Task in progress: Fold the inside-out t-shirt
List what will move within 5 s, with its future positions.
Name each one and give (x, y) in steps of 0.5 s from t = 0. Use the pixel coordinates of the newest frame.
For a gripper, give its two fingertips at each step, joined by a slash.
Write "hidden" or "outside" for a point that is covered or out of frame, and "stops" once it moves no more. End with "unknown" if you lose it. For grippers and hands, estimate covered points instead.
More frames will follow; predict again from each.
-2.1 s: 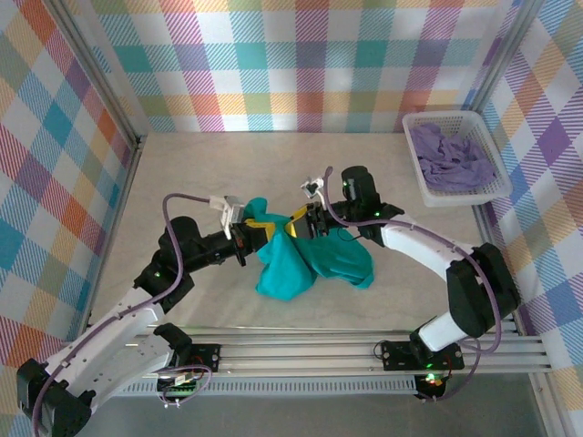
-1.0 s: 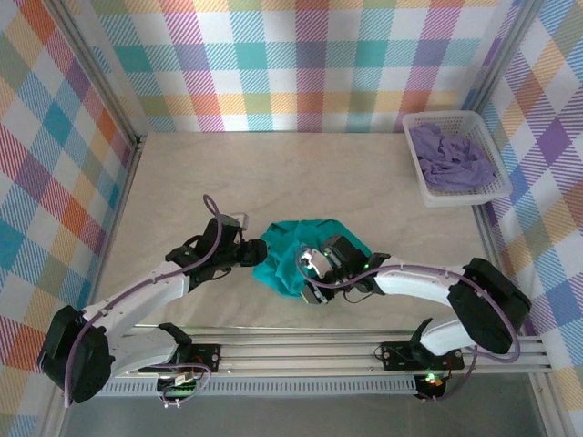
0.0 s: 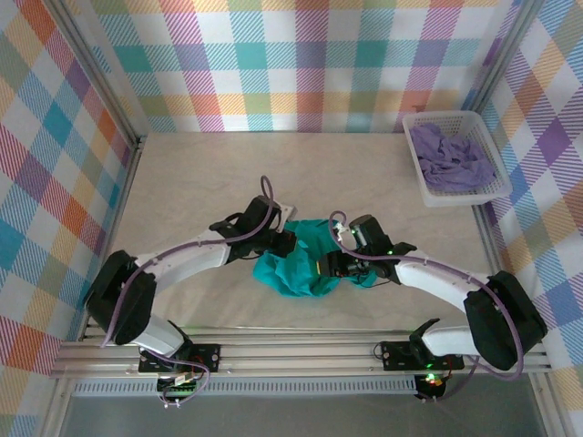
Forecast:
teal t-shirt: (312, 257) (313, 258) (313, 258) (313, 258) (312, 258) (310, 260) (306, 266) (306, 266) (299, 206) (300, 232) (300, 236)
robot's left gripper: (294, 243)/(294, 243) (266, 279)/(270, 280) (254, 273)/(269, 276) (265, 267)/(277, 270) (258, 255)/(259, 255) (239, 275)/(243, 274) (235, 258)/(255, 254) (269, 233)/(282, 228) (261, 183)/(262, 183) (243, 234)/(259, 234) (246, 250)/(268, 248)
robot's right gripper: (318, 268)/(325, 267) (318, 247)/(326, 245) (304, 262)/(314, 257) (302, 281)/(307, 278) (304, 283)/(304, 283) (293, 302)/(293, 302) (303, 265)/(312, 257) (316, 227)/(331, 226) (346, 171)/(346, 171) (359, 227)/(375, 225) (298, 238)/(313, 231)

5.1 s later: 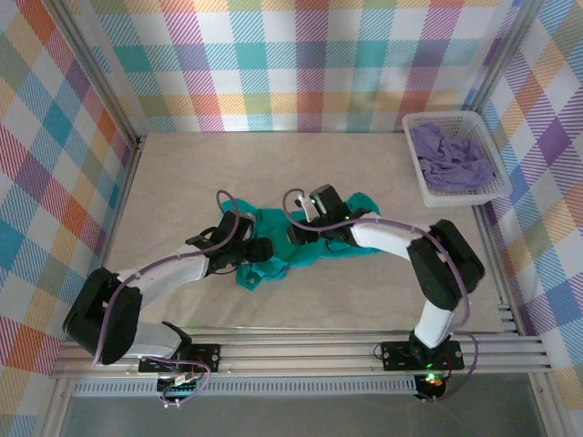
teal t-shirt: (300, 236) (301, 236) (301, 237) (301, 239) (301, 241) (302, 242) (300, 242) (300, 244) (301, 247) (302, 250) (304, 258)
robot's left gripper: (250, 252)/(268, 249) (250, 261)/(251, 260) (260, 242)/(260, 242) (269, 252)/(284, 257) (284, 237)/(289, 239) (298, 236)/(298, 236) (291, 237)/(291, 237) (252, 231)/(266, 233) (252, 244)/(280, 254) (297, 245)/(297, 245) (301, 254)/(301, 254)
robot's right gripper: (291, 233)/(307, 226) (276, 226)/(280, 223) (306, 208)/(306, 207) (326, 254)/(326, 253) (325, 248)/(326, 248) (312, 249)/(328, 234) (304, 249)/(304, 249) (296, 248)/(296, 248) (298, 248)/(298, 248) (313, 253)/(313, 252) (318, 245)/(320, 242)

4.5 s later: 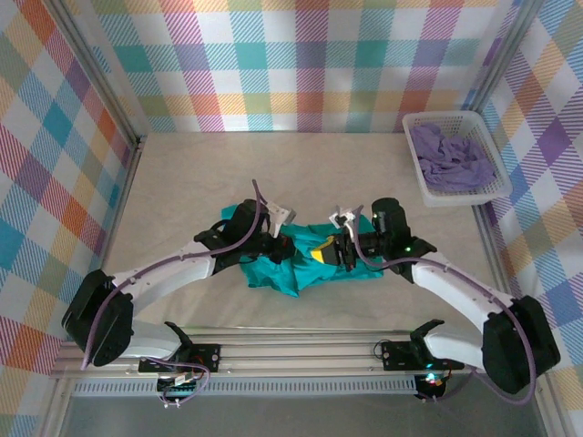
robot's left gripper: (296, 245)/(297, 245) (301, 254)/(301, 254) (296, 243)/(297, 243) (294, 240)/(294, 240) (293, 241)/(293, 241) (290, 238)/(290, 238) (272, 233)/(285, 235) (265, 235)/(278, 240) (290, 245)/(294, 247) (284, 226)/(296, 234) (294, 214)/(294, 214)
robot's right gripper: (313, 253)/(313, 252) (318, 245)/(320, 243) (324, 239)/(334, 232) (313, 257)/(317, 249) (305, 249)/(309, 243) (307, 249)/(307, 248) (297, 243)/(297, 243) (294, 226)/(294, 226) (296, 210)/(296, 210) (294, 210)/(294, 210) (297, 211)/(299, 211)

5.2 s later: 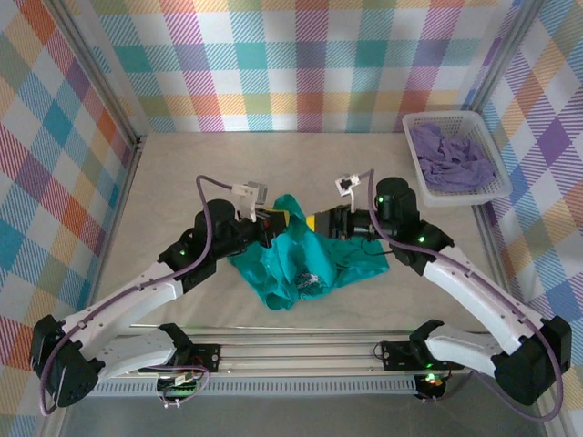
robot's left gripper: (288, 213)/(288, 213) (288, 217)/(288, 217) (276, 216)/(276, 216) (268, 224)/(269, 223) (255, 240)/(268, 240) (250, 231)/(278, 242) (262, 225)/(275, 233) (258, 230)/(258, 230) (271, 231)/(271, 231) stops
robot's right gripper: (307, 220)/(312, 218) (296, 232)/(305, 231) (299, 227)/(300, 226) (301, 235)/(301, 235) (301, 235)/(301, 235) (297, 232)/(297, 231) (300, 228)/(300, 228) (304, 229)/(304, 229) (309, 226)/(314, 223) (307, 250)/(318, 244) (301, 243)/(301, 243)

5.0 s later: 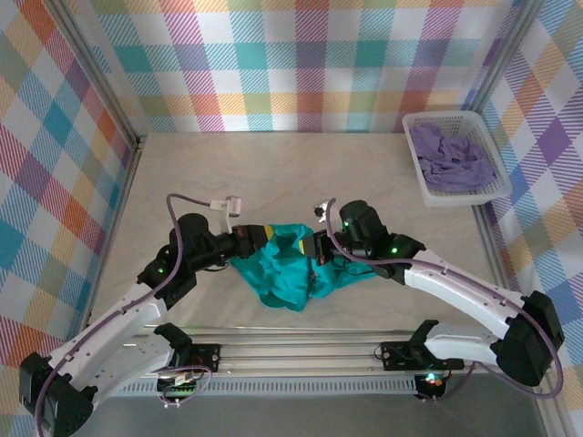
robot's left gripper: (271, 229)/(271, 229) (266, 228)/(266, 227) (249, 228)/(261, 228) (266, 239)/(275, 244) (281, 245)/(290, 248) (289, 244)/(291, 245) (287, 242)/(287, 242) (286, 239)/(286, 239) (293, 248)/(293, 248) (285, 240)/(291, 245) (270, 238)/(286, 245)
robot's right gripper: (301, 243)/(301, 243) (304, 251)/(304, 250) (299, 246)/(299, 246) (298, 241)/(298, 240) (299, 241)/(299, 241) (299, 241)/(299, 240) (300, 240)/(300, 239) (303, 240)/(307, 236) (302, 250)/(312, 234) (300, 237)/(300, 236) (308, 234)/(309, 233)

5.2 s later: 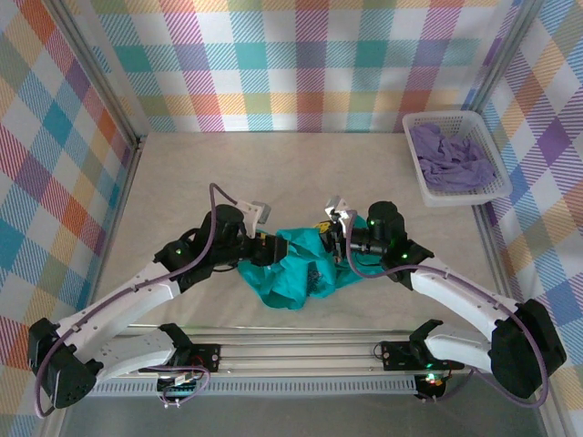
robot's left gripper: (271, 239)/(286, 244) (288, 242)/(288, 242) (280, 235)/(280, 235) (281, 237)/(281, 237) (281, 237)/(281, 237) (278, 238)/(278, 238) (272, 238)/(279, 243) (274, 249)/(285, 259) (284, 249)/(290, 252) (283, 244)/(283, 244) (269, 253)/(275, 255)
robot's right gripper: (308, 233)/(308, 232) (313, 231)/(313, 231) (326, 242)/(336, 232) (323, 238)/(335, 223) (299, 240)/(308, 222) (306, 229)/(307, 228) (299, 220)/(300, 219) (292, 212)/(293, 212) (291, 212)/(292, 212) (297, 206)/(297, 206) (294, 203)/(295, 203)

